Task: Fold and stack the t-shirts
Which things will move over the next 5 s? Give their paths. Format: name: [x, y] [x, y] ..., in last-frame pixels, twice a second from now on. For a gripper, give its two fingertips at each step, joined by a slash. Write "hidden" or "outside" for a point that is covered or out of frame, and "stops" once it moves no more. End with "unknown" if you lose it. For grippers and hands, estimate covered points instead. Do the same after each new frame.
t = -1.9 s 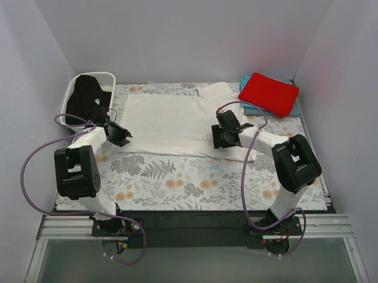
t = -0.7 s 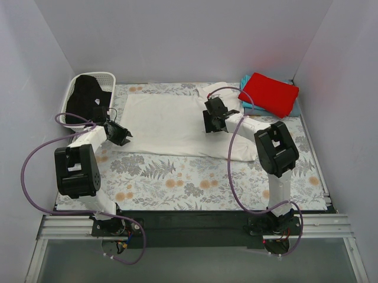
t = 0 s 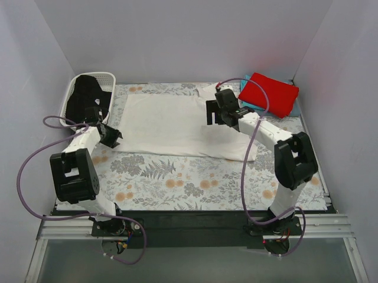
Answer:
white t-shirt: [188, 124] [188, 124] [188, 124] [188, 124] [188, 124] [188, 124] [188, 126] [187, 134] [186, 141] stops
robot's left gripper: [118, 143]/[121, 138] [113, 151]/[115, 146] [114, 156]/[117, 151] [115, 155]/[117, 150] [115, 158]/[118, 152] [118, 158]/[121, 152] [118, 156]/[118, 155] [111, 163]/[112, 162] [108, 168]/[109, 167] [104, 167]/[108, 154] [113, 126]/[118, 118]
robot's right gripper: [210, 119]/[227, 118] [227, 151]/[240, 153] [244, 157]/[255, 163] [247, 159]/[253, 162] [254, 157]/[254, 157] [254, 157]/[254, 157] [254, 158]/[254, 158] [257, 156]/[257, 156] [258, 170]/[258, 170] [249, 168]/[263, 179] [237, 117]/[253, 122]

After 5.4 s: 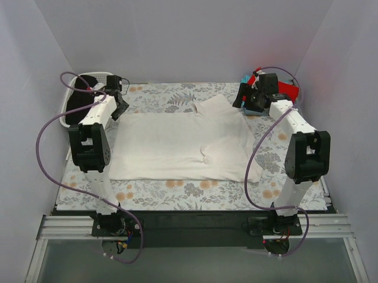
white t-shirt: [185, 143] [185, 143] [185, 143] [185, 143] [185, 143] [185, 143] [185, 145] [184, 147] [184, 150] [183, 154] [183, 156]
robot's left gripper: [117, 118]/[122, 112] [121, 119]/[126, 115] [121, 117]/[124, 114] [122, 118]/[124, 117] [123, 117]/[124, 117] [123, 117]/[124, 116] [122, 118]/[123, 117] [118, 116]/[119, 115] [114, 121]/[115, 120] [113, 134]/[114, 133] [114, 142]/[115, 141]
robot's right gripper: [233, 105]/[247, 107] [230, 104]/[242, 106] [230, 108]/[242, 109] [230, 108]/[240, 109] [229, 110]/[235, 110] [233, 110]/[233, 110] [236, 105]/[236, 105] [240, 113]/[240, 113] [244, 123]/[244, 123] [244, 134]/[244, 134] [244, 142]/[244, 142]

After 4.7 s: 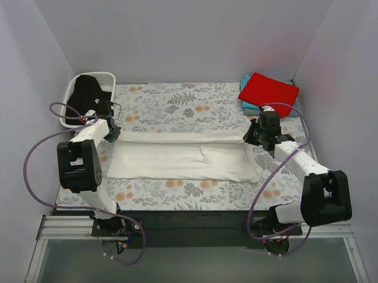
robot's left gripper: [114, 139]/[115, 138] [114, 144]/[115, 143] [113, 145]/[114, 144] [114, 150]/[115, 149] [110, 139]/[114, 133] [139, 140]/[141, 137] [142, 148]/[145, 145] [143, 153]/[145, 150] [142, 153]/[145, 150] [138, 145]/[140, 142] [134, 155]/[136, 152]
robot's right gripper: [244, 137]/[244, 137] [243, 145]/[243, 145] [243, 147]/[243, 147] [243, 155]/[243, 155] [237, 148]/[246, 151] [208, 134]/[216, 134] [183, 135]/[190, 134] [180, 143]/[187, 141] [180, 148]/[186, 146] [182, 154]/[187, 152] [184, 156]/[189, 154]

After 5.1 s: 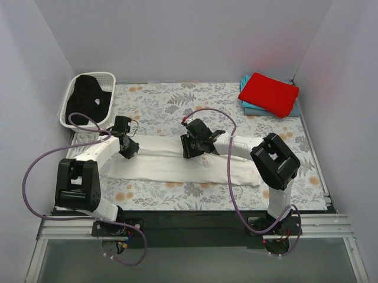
robot's left gripper: [133, 155]/[136, 152] [133, 154]/[136, 151] [163, 133]/[167, 130] [191, 135]/[196, 133] [201, 137]/[205, 135] [206, 137]/[210, 135] [208, 135]/[209, 134] [207, 136]/[208, 135] [203, 156]/[205, 155] [198, 167]/[203, 165] [163, 140]/[168, 137]
robot's right gripper: [184, 156]/[189, 154] [212, 130]/[220, 130] [239, 135]/[247, 137] [235, 137]/[241, 139] [237, 138]/[237, 138] [235, 134]/[235, 134] [236, 135]/[236, 135] [238, 141]/[238, 141] [236, 157]/[236, 157] [235, 167]/[240, 168] [237, 152]/[243, 154]

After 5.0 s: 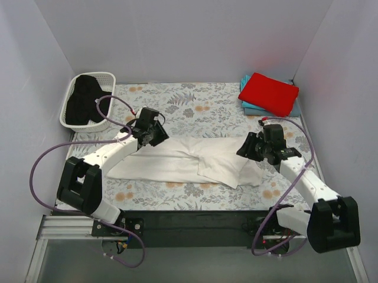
robot's left gripper: [163, 140]/[168, 137] [151, 152]/[154, 149] [149, 149]/[153, 146] [134, 147]/[137, 143] [129, 158]/[133, 154] [125, 167]/[128, 163] [124, 154]/[127, 150] [122, 153]/[123, 151] [121, 160]/[122, 159] [141, 134]/[144, 131] [148, 156]/[151, 154]
robot's right gripper: [237, 152]/[243, 154] [241, 153]/[246, 154] [244, 148]/[248, 150] [211, 137]/[217, 137] [199, 148]/[203, 147] [200, 156]/[205, 155] [197, 148]/[204, 147] [207, 145]/[215, 145] [219, 149]/[228, 149] [229, 147]/[247, 153] [225, 146]/[241, 152]

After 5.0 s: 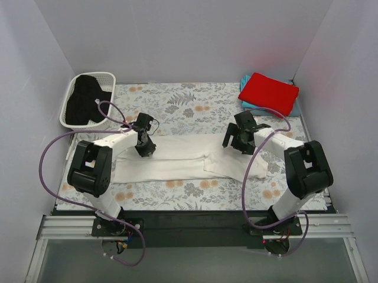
white t-shirt: [190, 157] [187, 159] [183, 159] [180, 160] [179, 158] [178, 157] [173, 148] [171, 145] stops
robot's left gripper: [148, 155]/[151, 153] [154, 170]/[156, 168] [181, 185]/[185, 182] [172, 124]/[177, 122] [171, 114]/[180, 114] [177, 104]/[179, 104] [160, 99]/[162, 98] [147, 105]/[156, 99] [130, 145]/[142, 133] [132, 168]/[142, 156] [140, 170]/[150, 159]
robot's right gripper: [225, 146]/[242, 152] [205, 123]/[220, 125] [183, 117]/[196, 113] [205, 93]/[223, 93] [215, 142]/[233, 142] [214, 141]/[231, 141] [210, 140]/[226, 139] [208, 143]/[224, 142] [197, 183]/[207, 182] [187, 201]/[194, 201] [191, 202]/[191, 202]

